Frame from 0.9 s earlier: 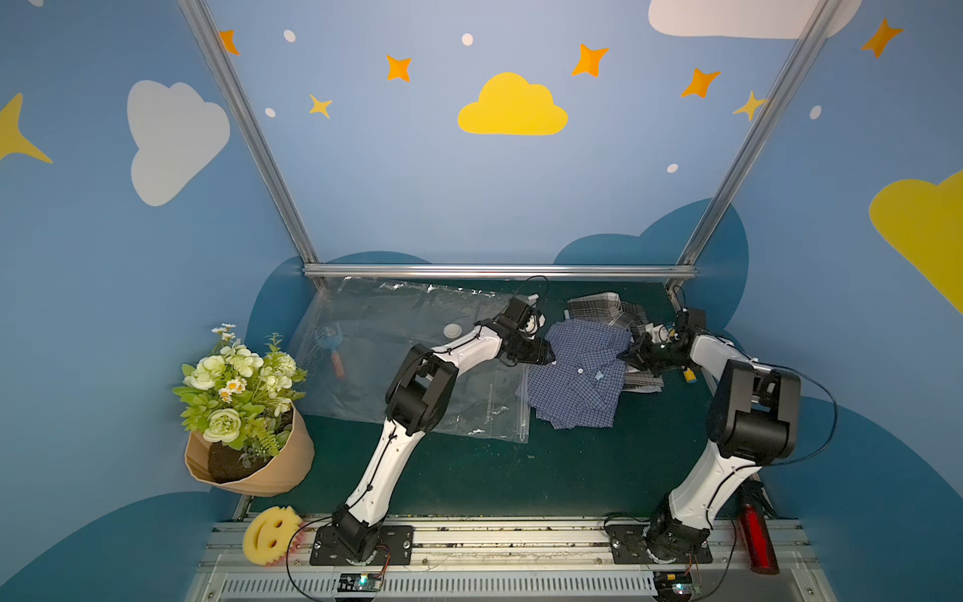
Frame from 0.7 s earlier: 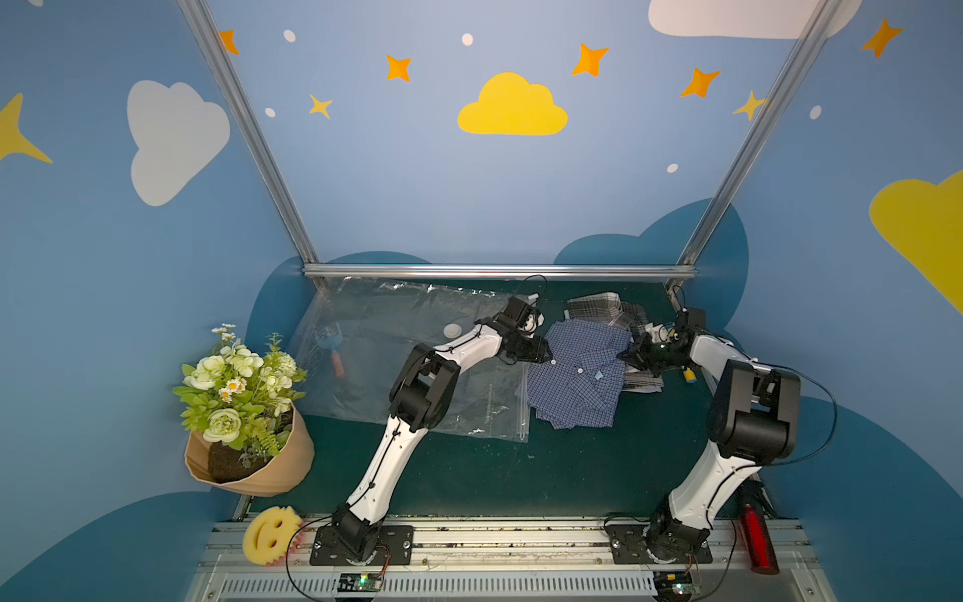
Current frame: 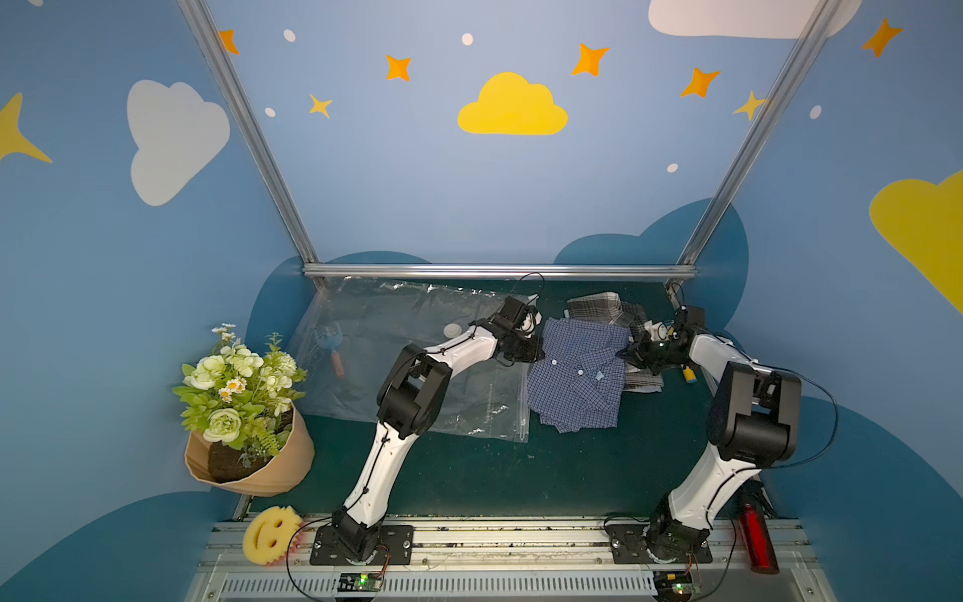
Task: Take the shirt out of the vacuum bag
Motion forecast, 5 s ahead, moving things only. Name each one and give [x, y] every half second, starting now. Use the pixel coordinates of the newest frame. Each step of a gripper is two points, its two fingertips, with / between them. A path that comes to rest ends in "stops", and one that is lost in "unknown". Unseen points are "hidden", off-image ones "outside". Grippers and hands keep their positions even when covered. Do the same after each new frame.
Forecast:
blue checked shirt: [578, 373] [587, 366] [610, 340] stops
robot's left gripper: [544, 355]/[545, 355] [560, 349]/[560, 349] [590, 324]/[590, 324] [592, 327]/[592, 327] [575, 329]/[580, 329] [569, 332]/[578, 332] [551, 309]/[564, 309] [453, 324]/[469, 319] [399, 333]/[419, 325] [353, 361]/[381, 349] [345, 380]/[374, 368]
robot's right gripper: [618, 355]/[618, 355] [624, 340]/[624, 340] [643, 314]/[643, 314] [654, 298]/[654, 298] [645, 301]/[645, 301] [643, 300]/[648, 307] [651, 298]/[655, 304] [634, 301]/[636, 306] [635, 295]/[637, 300] [614, 322]/[626, 327] [628, 359]/[654, 366]

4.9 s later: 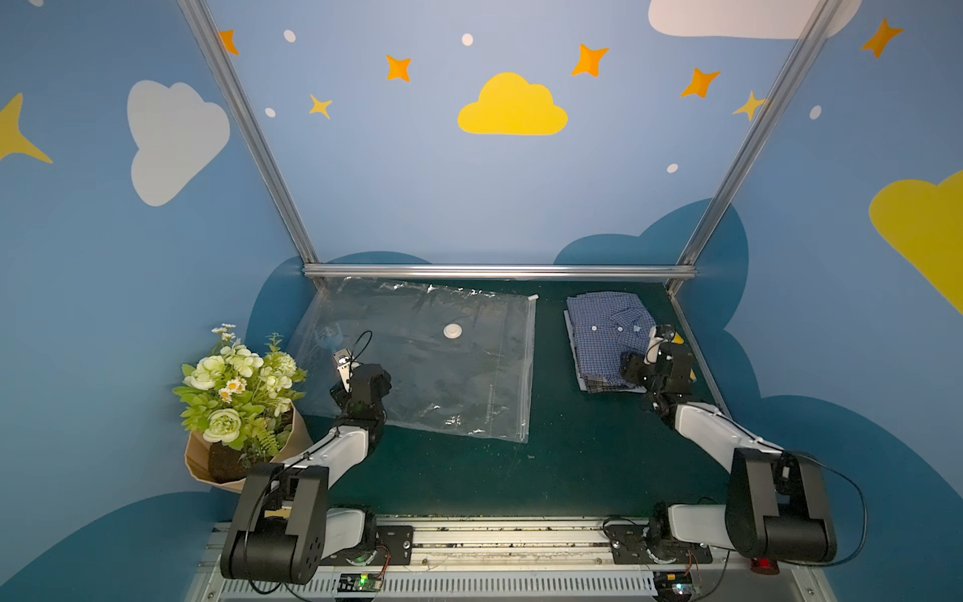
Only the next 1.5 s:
robot's left gripper: [345, 379]/[374, 368] [349, 374]/[381, 364] [359, 370]/[395, 363] [361, 369]/[396, 363]

